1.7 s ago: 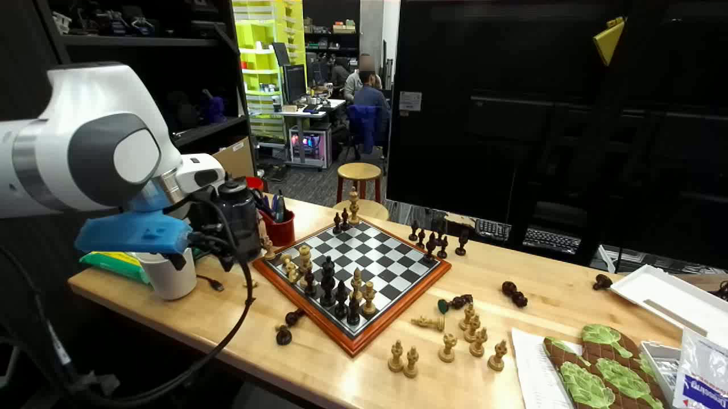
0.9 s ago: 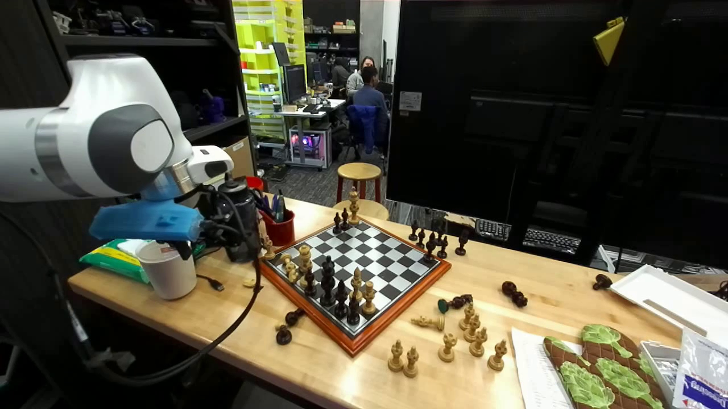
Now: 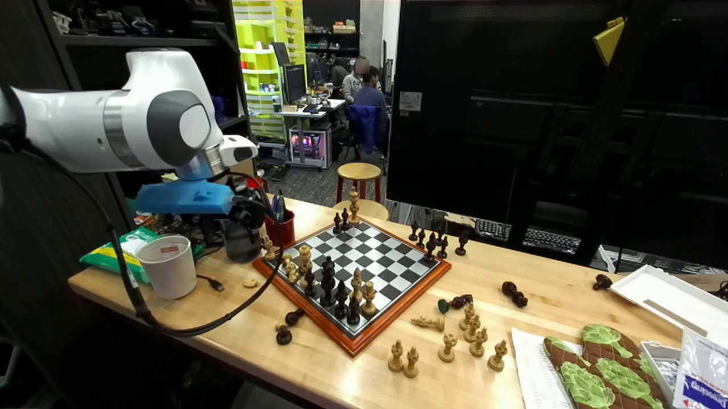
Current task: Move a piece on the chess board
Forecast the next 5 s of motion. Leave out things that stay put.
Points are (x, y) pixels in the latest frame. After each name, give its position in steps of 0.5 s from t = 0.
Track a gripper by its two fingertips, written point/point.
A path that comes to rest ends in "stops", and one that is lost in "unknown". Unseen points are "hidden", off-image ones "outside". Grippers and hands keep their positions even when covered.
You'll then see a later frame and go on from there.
gripper: (255, 243)/(215, 242) (271, 228)/(232, 225) (280, 222)/(243, 218) (294, 219)/(258, 215) (318, 212)/(284, 208) (332, 211)/(301, 207) (338, 215)/(308, 210) (340, 220)/(311, 215) (346, 227)/(318, 222) stops

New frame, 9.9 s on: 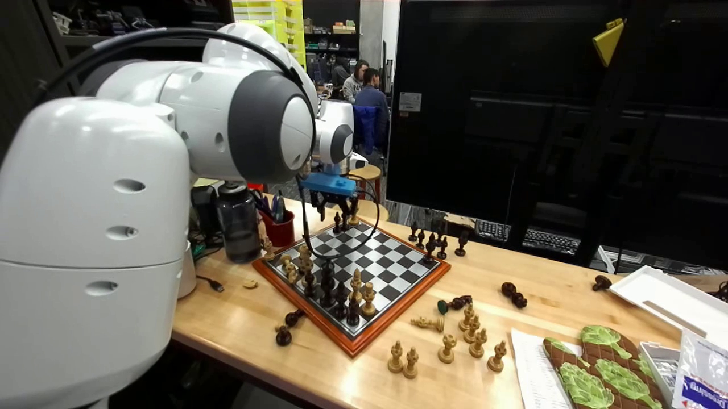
black chess pawn: (337, 224) (336, 221) (335, 218) (335, 214) (338, 211) (343, 210) (346, 211) (347, 217) (348, 221) stops
gripper: (344, 225)/(324, 221) (338, 225)/(331, 223) (337, 223)/(331, 221) (336, 217)/(329, 215) (341, 212)/(334, 211) (345, 211)/(338, 210) (347, 212)/(340, 211) (350, 218)/(343, 217) (351, 224)/(343, 223) stops

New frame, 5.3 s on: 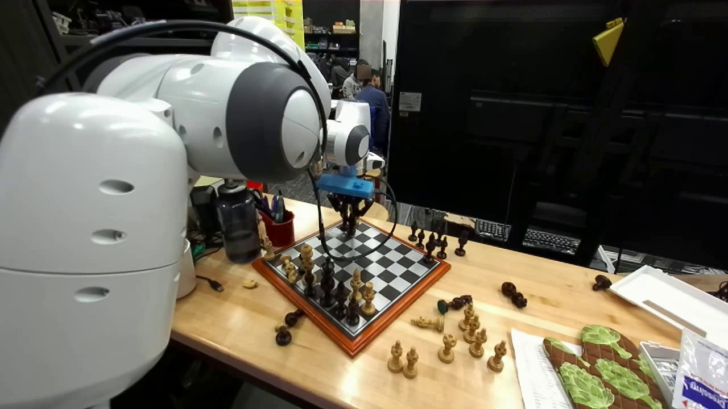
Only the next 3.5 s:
gripper: (354, 226)/(347, 225) (355, 225)/(349, 224) (357, 226)/(349, 224) (362, 225)/(341, 221) (359, 218)/(332, 214) (354, 211)/(326, 208) (346, 200)/(317, 196) (340, 192)/(309, 188)

